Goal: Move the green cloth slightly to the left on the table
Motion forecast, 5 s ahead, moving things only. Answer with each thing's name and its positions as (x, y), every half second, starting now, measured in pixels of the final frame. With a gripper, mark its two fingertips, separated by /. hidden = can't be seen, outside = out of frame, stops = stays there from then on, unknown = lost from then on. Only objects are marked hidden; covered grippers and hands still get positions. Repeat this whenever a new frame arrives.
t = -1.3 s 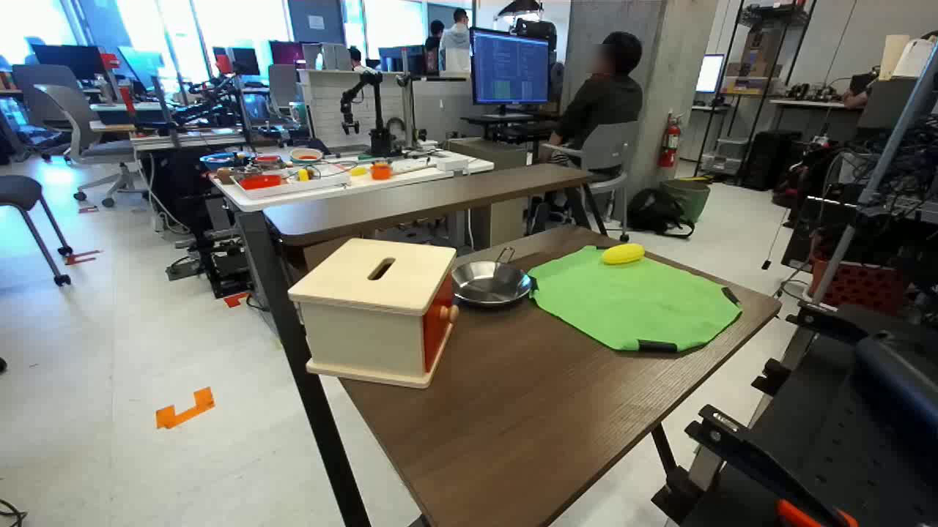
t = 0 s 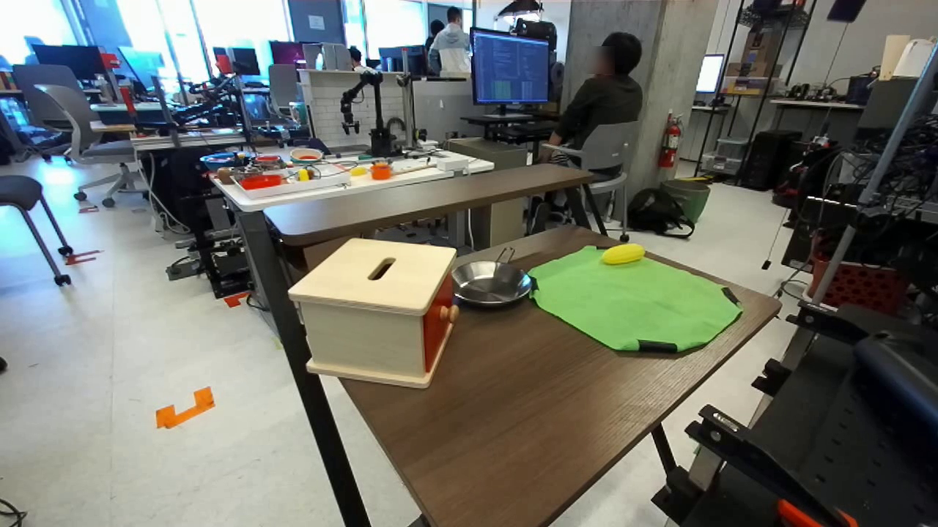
green cloth: (633, 299) (633, 299) (633, 299) (633, 299) (633, 299) (636, 303) (635, 311) (627, 321) (616, 333) (602, 346) (594, 356)
gripper: (837, 21)/(767, 12) (729, 139)/(667, 127) (659, 212)/(604, 196) (643, 268)/(592, 255) (641, 297)/(591, 286) (644, 302)/(592, 296) (646, 306)/(592, 309) (631, 309)/(577, 319) (614, 314)/(561, 329) (596, 325)/(543, 345) (588, 333)/(535, 357)

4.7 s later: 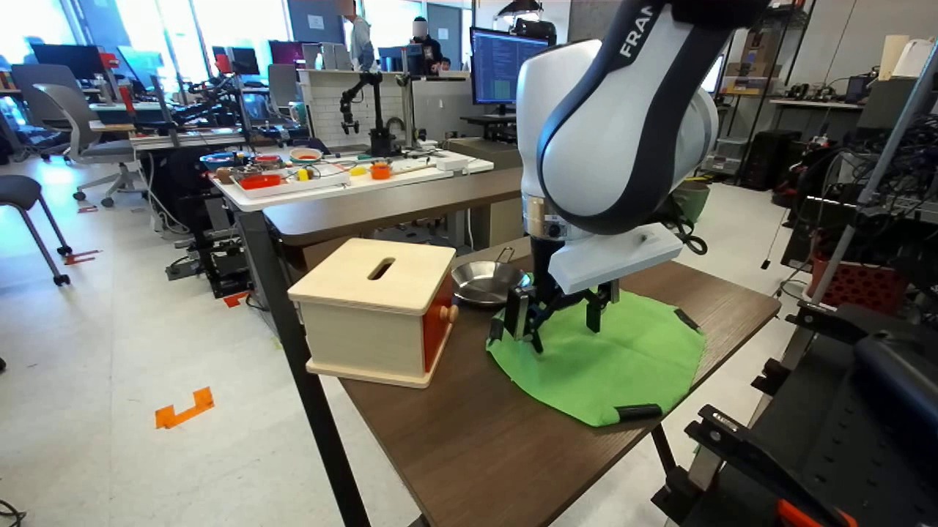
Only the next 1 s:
gripper: (591, 329)/(538, 352) (590, 331)/(536, 355) (619, 292)/(562, 307)

